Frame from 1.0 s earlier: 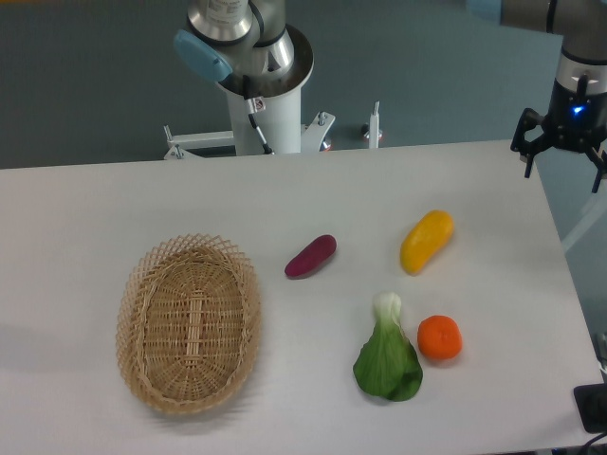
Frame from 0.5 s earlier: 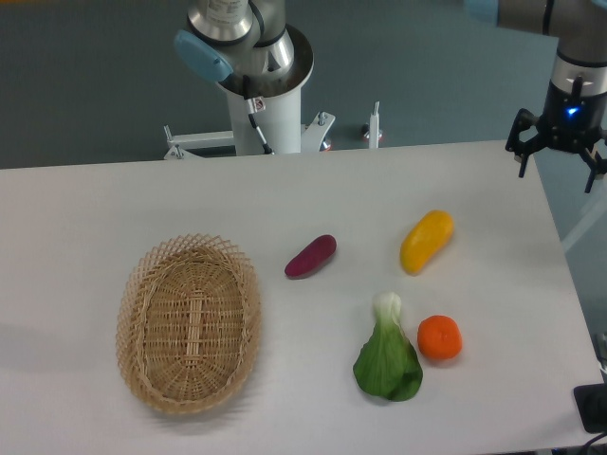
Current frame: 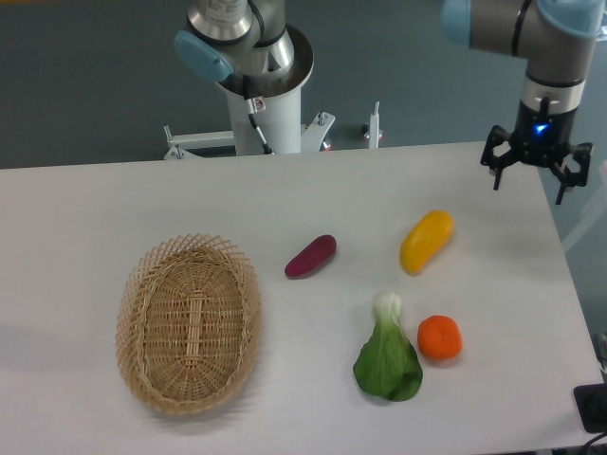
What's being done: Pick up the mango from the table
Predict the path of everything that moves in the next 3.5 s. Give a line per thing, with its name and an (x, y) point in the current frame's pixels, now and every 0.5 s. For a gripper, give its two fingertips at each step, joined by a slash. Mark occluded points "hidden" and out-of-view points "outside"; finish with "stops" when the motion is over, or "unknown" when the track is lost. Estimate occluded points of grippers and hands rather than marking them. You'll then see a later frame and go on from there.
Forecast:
yellow mango: (426, 241) (426, 241) (426, 241) (426, 241) (429, 242) (456, 239) (492, 243) (527, 248)
gripper: (557, 201)/(500, 188) (504, 211)/(454, 194) (459, 225)/(416, 204) (453, 240)/(411, 218) (445, 239)/(419, 226) (472, 232)/(445, 220) (532, 240)/(495, 235) (550, 240)/(512, 235)

